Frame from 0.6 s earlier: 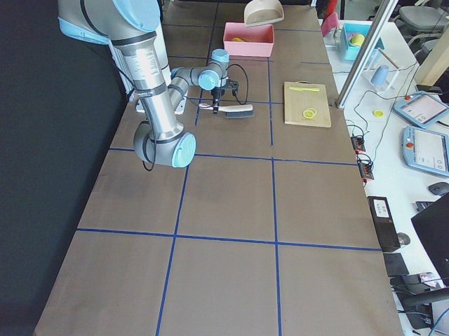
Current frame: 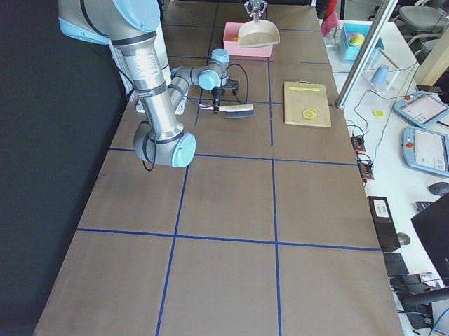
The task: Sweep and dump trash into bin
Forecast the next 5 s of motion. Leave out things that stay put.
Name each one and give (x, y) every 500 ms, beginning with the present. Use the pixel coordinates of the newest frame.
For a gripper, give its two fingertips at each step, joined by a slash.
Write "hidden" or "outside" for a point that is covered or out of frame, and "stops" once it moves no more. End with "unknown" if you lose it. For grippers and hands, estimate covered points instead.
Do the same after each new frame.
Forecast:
beige dustpan: (258, 32) (253, 49) (247, 66) (243, 76) (240, 80) (237, 84) stops
beige hand brush with dark bristles: (232, 111) (232, 110) (232, 109) (232, 109) (232, 109) (232, 109) (232, 109) (233, 109) (241, 115) (252, 125) (250, 150)
robot's left gripper: (257, 22)/(252, 22) (249, 40)/(244, 40) (246, 56)/(241, 56) (243, 66)/(238, 66) (239, 71)/(234, 70) (240, 71)/(232, 71) (246, 62)/(232, 62) (258, 45)/(245, 48) (268, 24)/(256, 29) (262, 7)/(255, 12) outside/(252, 5)
robot's right gripper: (215, 111)/(215, 114) (215, 110)/(215, 113) (215, 110)/(215, 113) (215, 109)/(215, 112) (215, 109)/(215, 112) (215, 109)/(214, 112) (214, 109)/(214, 112) (215, 110)/(215, 113) (222, 111)/(222, 114) (233, 125)/(233, 128) (234, 150)/(235, 154)

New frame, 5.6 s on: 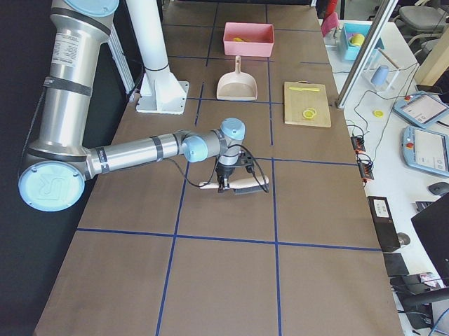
beige hand brush with dark bristles: (241, 186) (240, 196) (239, 206) (239, 207) (238, 201) stops
robot's right gripper: (218, 189)/(219, 194) (214, 209)/(214, 214) (215, 216)/(216, 221) (218, 200)/(218, 211) (220, 188)/(220, 207) (223, 193)/(224, 214) (220, 216)/(222, 239) (217, 221)/(218, 246) (219, 222)/(220, 246) (226, 221)/(228, 246) (228, 221)/(230, 245)

